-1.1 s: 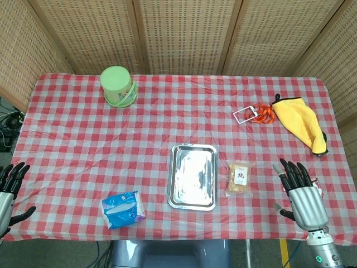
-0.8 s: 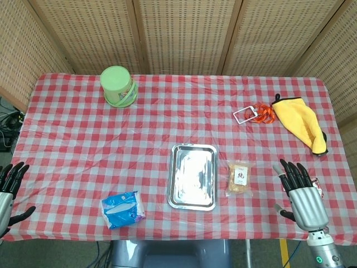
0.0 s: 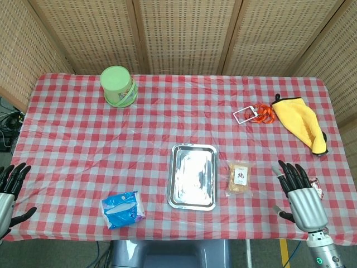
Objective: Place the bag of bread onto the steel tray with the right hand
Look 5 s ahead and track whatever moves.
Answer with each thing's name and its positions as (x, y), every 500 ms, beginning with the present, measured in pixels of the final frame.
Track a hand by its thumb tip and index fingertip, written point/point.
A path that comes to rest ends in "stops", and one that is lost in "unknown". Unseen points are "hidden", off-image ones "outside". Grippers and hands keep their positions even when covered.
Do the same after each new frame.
clear bag of bread: (239, 178) (239, 178) (239, 178) (239, 178) (239, 178) (239, 179) (241, 183) (235, 178) (225, 167) (190, 169) (196, 167)
right robot hand: (274, 207)/(273, 167) (261, 212)/(256, 170) (245, 210)/(234, 169) (237, 205)/(227, 165) (236, 196)/(228, 161) (239, 194)/(233, 161) (241, 194)/(235, 165) (235, 188)/(229, 160) (225, 178)/(218, 149) (194, 178)/(184, 149) (198, 176)/(189, 148)

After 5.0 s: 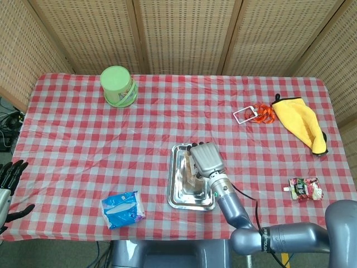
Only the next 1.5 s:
clear bag of bread: (196, 167) (199, 177) stops
right robot hand: (198, 176)/(189, 148) (204, 181)/(192, 149) (215, 178)/(204, 143) (244, 179)/(238, 141)

